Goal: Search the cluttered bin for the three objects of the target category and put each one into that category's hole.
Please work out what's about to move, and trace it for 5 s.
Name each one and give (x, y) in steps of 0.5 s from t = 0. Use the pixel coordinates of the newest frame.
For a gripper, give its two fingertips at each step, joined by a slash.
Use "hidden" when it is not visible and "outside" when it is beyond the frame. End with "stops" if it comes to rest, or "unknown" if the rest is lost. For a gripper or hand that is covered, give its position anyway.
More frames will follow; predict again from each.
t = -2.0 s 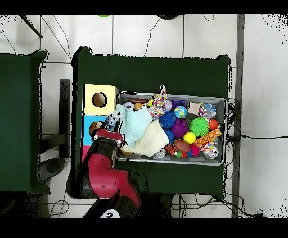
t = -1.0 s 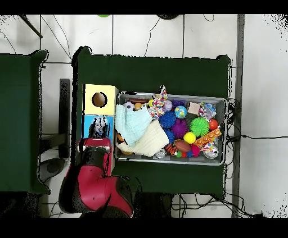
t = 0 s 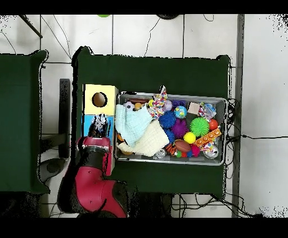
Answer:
crumpled blue-and-white paper ball: (100, 121) (104, 118) (99, 117) (100, 119) (104, 120) (107, 120) (109, 120) (111, 119) (111, 119) (112, 120) (114, 124)
gripper: (103, 121)/(109, 122) (105, 118)/(112, 119) (102, 117)/(109, 117) (102, 117)/(109, 118) (106, 119)/(112, 120) (109, 119)/(115, 120) (111, 118)/(117, 119) (113, 118)/(119, 119) (113, 118)/(119, 119) (114, 117)/(120, 120) (118, 121)/(123, 124)

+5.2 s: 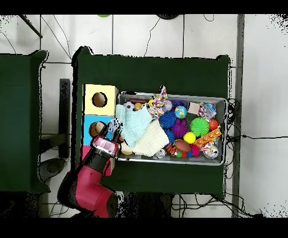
crumpled blue-and-white paper ball: (115, 126) (87, 132) (79, 135) (84, 133) (90, 131) (96, 130) (98, 130) stops
gripper: (117, 123)/(123, 126) (86, 130)/(93, 132) (80, 133)/(87, 135) (87, 130)/(93, 132) (93, 128)/(99, 130) (97, 128)/(103, 129) (99, 128)/(105, 130) (102, 130)/(108, 132) stops

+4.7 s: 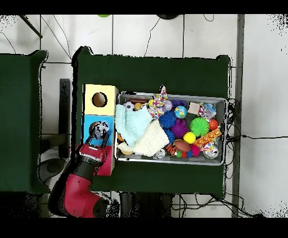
gripper: (100, 130)/(109, 132) (99, 129)/(108, 132) (96, 126)/(106, 129) (96, 126)/(106, 129) (98, 127)/(107, 130) (99, 127)/(109, 129) (99, 124)/(108, 127) (99, 127)/(108, 131) stops

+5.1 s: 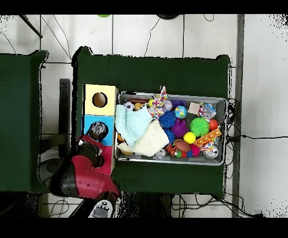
gripper: (97, 128)/(105, 132) (96, 129)/(104, 134) (96, 129)/(103, 134) (95, 130)/(103, 135) (93, 132)/(101, 137) (93, 132)/(100, 137) (92, 131)/(100, 136) (89, 130)/(97, 136) (88, 130)/(96, 135) (84, 136)/(92, 140) (78, 158)/(87, 163)

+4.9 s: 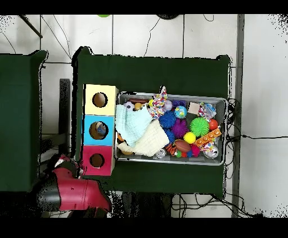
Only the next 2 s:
gripper: (76, 152)/(85, 156) (91, 153)/(100, 157) (125, 136)/(133, 141) (148, 128)/(156, 133) (162, 121)/(170, 125)

